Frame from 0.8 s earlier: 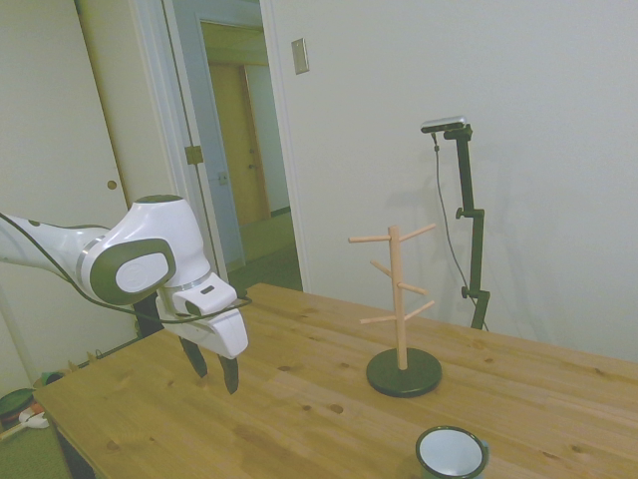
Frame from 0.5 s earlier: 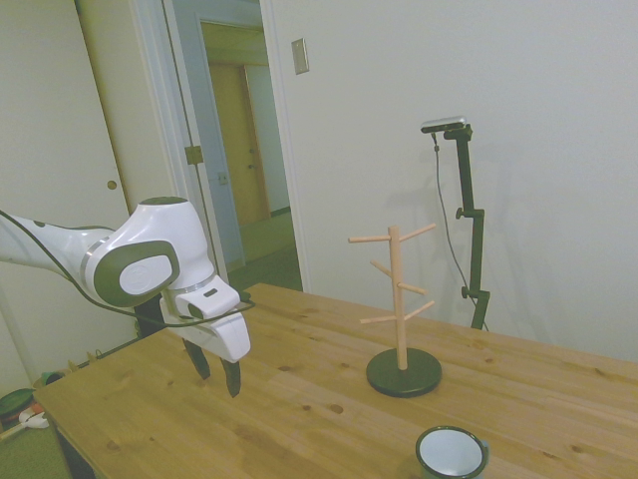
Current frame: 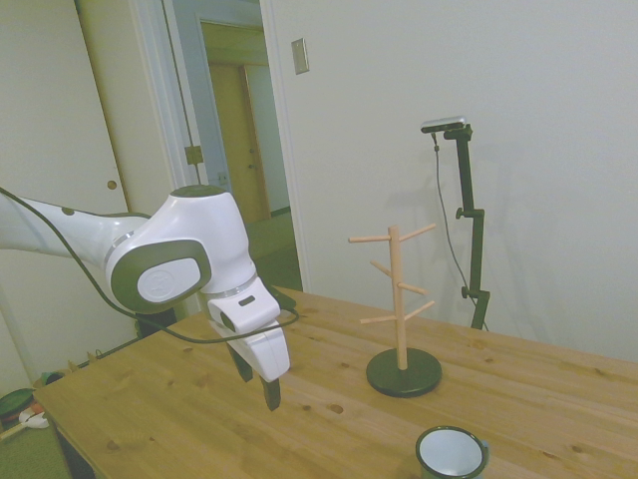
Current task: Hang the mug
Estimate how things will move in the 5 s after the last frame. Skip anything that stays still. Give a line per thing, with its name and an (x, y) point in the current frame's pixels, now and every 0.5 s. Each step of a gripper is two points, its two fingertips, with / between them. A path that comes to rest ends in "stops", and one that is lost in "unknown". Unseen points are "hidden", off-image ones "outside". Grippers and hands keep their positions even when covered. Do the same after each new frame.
blue enamel mug: (452, 466) (452, 466) (452, 466) (452, 466) (452, 466) (452, 466) (452, 466) (453, 465) (455, 465) (447, 431) (440, 375)
gripper: (273, 402)/(248, 377) (325, 436)/(302, 395) outside/(362, 428) outside/(421, 444) outside/(454, 442) outside/(451, 462) outside/(454, 466) outside/(460, 475) outside (462, 460)/(462, 460) (451, 384)/(451, 384)

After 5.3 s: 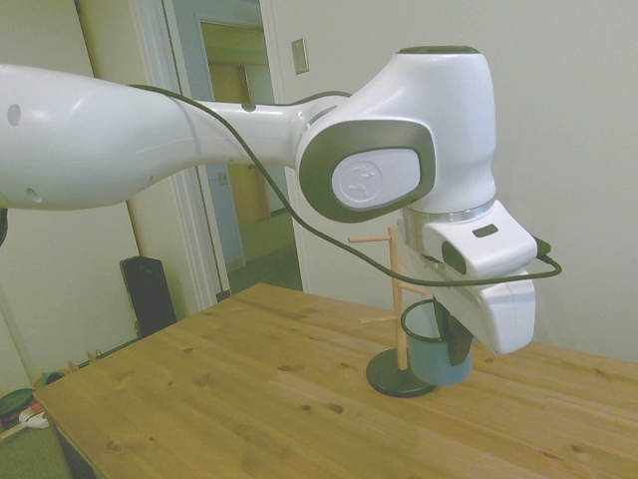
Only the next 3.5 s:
blue enamel mug: (439, 342) (432, 318) (423, 301) (416, 298) (412, 302) (406, 305) (406, 307) (399, 305)
gripper: (454, 354)/(454, 354) (451, 322)/(451, 322) (435, 302)/(435, 302) (425, 301)/(425, 301) (423, 309)/(423, 309) (416, 308)/(416, 308) (416, 312)/(416, 312) (408, 306)/(408, 306)

